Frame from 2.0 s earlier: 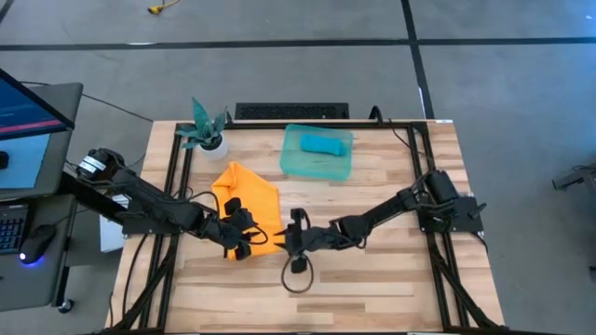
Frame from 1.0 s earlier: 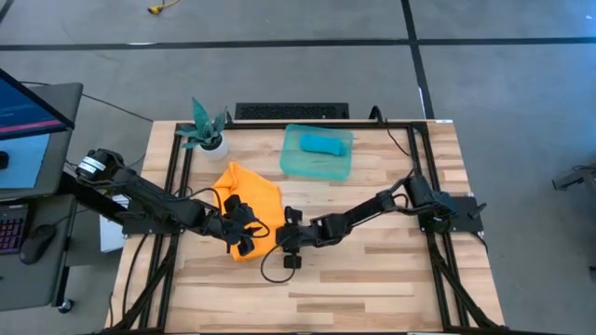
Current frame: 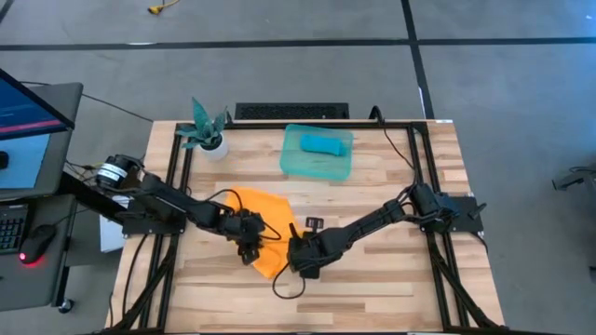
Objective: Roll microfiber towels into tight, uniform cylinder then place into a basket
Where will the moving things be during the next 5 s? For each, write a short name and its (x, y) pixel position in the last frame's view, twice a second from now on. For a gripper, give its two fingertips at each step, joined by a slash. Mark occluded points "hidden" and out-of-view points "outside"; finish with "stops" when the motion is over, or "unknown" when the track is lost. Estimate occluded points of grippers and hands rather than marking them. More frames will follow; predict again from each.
orange microfiber towel: (262, 228) (260, 234) (259, 239) (258, 245) (259, 248) (259, 248) (258, 248) (258, 248) (257, 249) (255, 252) (257, 260)
robot's left gripper: (259, 242)/(261, 248) (248, 254)/(249, 261) (240, 261)/(240, 266) (238, 281)/(238, 284) (242, 258)/(243, 261) (250, 250)/(251, 253) (256, 245)/(259, 254) (278, 269)/(278, 278) (274, 272)/(273, 280) (267, 282)/(266, 290) (260, 313)/(258, 321)

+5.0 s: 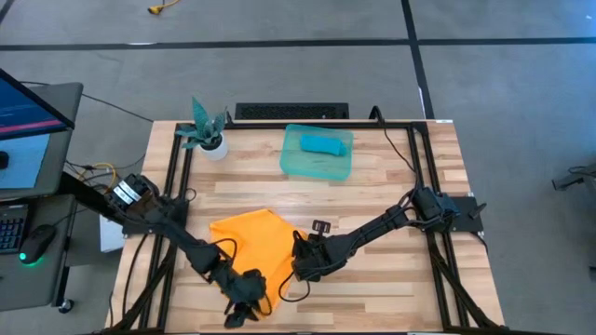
orange microfiber towel: (257, 260) (257, 260) (257, 257) (259, 250) (264, 243) (270, 240) (275, 236) stops
robot's left gripper: (260, 313)/(258, 321) (268, 306)/(266, 315) (258, 280)/(258, 288) (263, 265)/(265, 273) (262, 243)/(264, 251) (268, 245)/(269, 253) (268, 261)/(268, 270) (266, 275)/(267, 285) (272, 287)/(271, 296) (266, 286)/(265, 295) (262, 284)/(262, 293)
robot's right gripper: (309, 251)/(311, 244) (309, 251)/(311, 243) (308, 250)/(310, 243) (308, 250)/(310, 243) (309, 251)/(311, 244) (318, 253)/(319, 246) (326, 246)/(327, 239) (350, 226)/(353, 219) (349, 239)/(350, 232) (334, 253)/(334, 245) (333, 251)/(332, 243)

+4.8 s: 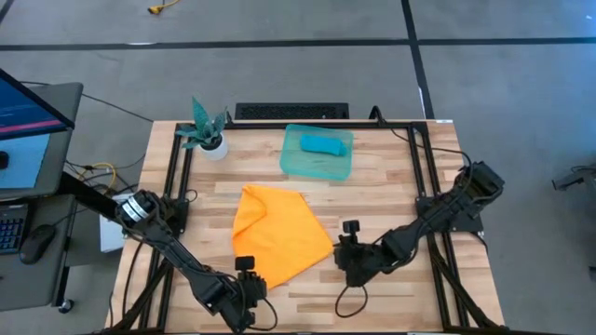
orange microfiber towel: (278, 234) (278, 234) (278, 234) (278, 234) (277, 234) (277, 234) (290, 231) (321, 248) (322, 225) (321, 198) (323, 186)
robot's left gripper: (262, 283)/(262, 292) (264, 284)/(264, 293) (264, 288)/(264, 288) (262, 288)/(262, 288) (261, 287)/(261, 287) (264, 283)/(264, 283) (263, 271)/(263, 271) (267, 241)/(267, 241) (279, 210)/(279, 210) (281, 168)/(281, 168) (276, 137)/(276, 137)
robot's right gripper: (334, 253)/(333, 245) (332, 250)/(332, 242) (332, 262)/(330, 251) (329, 262)/(325, 250) (321, 250)/(319, 240) (322, 248)/(322, 248) (332, 242)/(332, 242) (348, 221)/(348, 221) (360, 202)/(360, 202) (366, 181)/(366, 180) (365, 160)/(366, 159)

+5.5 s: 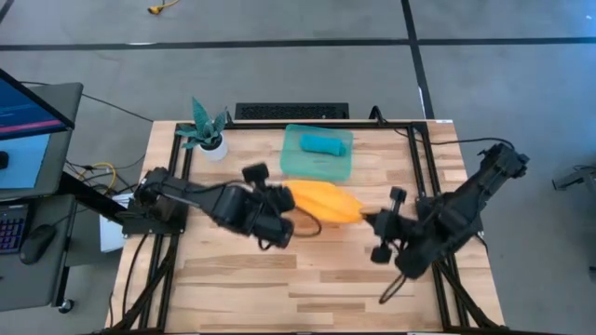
orange microfiber towel: (319, 203) (313, 224) (307, 246) (306, 245) (306, 239) (306, 236) (306, 234) stops
robot's left gripper: (281, 191)/(281, 191) (269, 240)/(269, 240) (264, 272)/(264, 272) (262, 261)/(262, 261) (262, 239)/(262, 239) (262, 222)/(262, 222) (265, 217)/(265, 217) (264, 220)/(264, 220) (263, 216)/(266, 221) (260, 208)/(264, 216) (271, 220)/(275, 228)
robot's right gripper: (360, 216)/(360, 215) (354, 265)/(354, 265) (349, 283)/(349, 283) (343, 267)/(343, 267) (343, 237)/(343, 237) (341, 231)/(342, 231) (345, 224)/(345, 224) (342, 226)/(342, 226) (340, 223)/(342, 219) (345, 212)/(350, 202) (355, 207)/(360, 198)

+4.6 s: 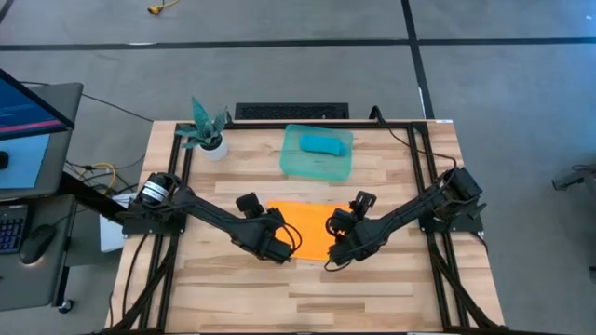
robot's left gripper: (260, 209)/(264, 217) (274, 219)/(278, 227) (299, 218)/(302, 227) stops
robot's right gripper: (346, 212)/(350, 202) (358, 204)/(363, 195) (365, 208)/(371, 200) (361, 210)/(367, 202) (359, 210)/(365, 202) (355, 213)/(361, 205) (346, 219)/(353, 211) stops

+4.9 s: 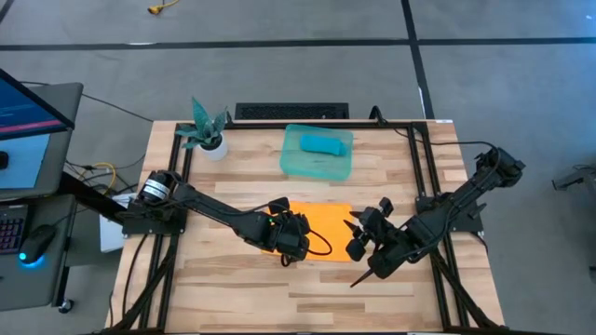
orange microfiber towel: (308, 231) (308, 231) (308, 231) (309, 231) (309, 231) (299, 227) (288, 222) (287, 221) (281, 222) (275, 223) (272, 224)
robot's left gripper: (298, 221)/(301, 230) (298, 221)/(301, 230) (298, 219)/(301, 228) (291, 235)/(292, 245) (294, 234)/(294, 243) (292, 239)/(291, 248) (268, 211)/(269, 220) (298, 219)/(300, 227) (311, 242)/(311, 251) (277, 261)/(278, 270) (275, 226)/(277, 234)

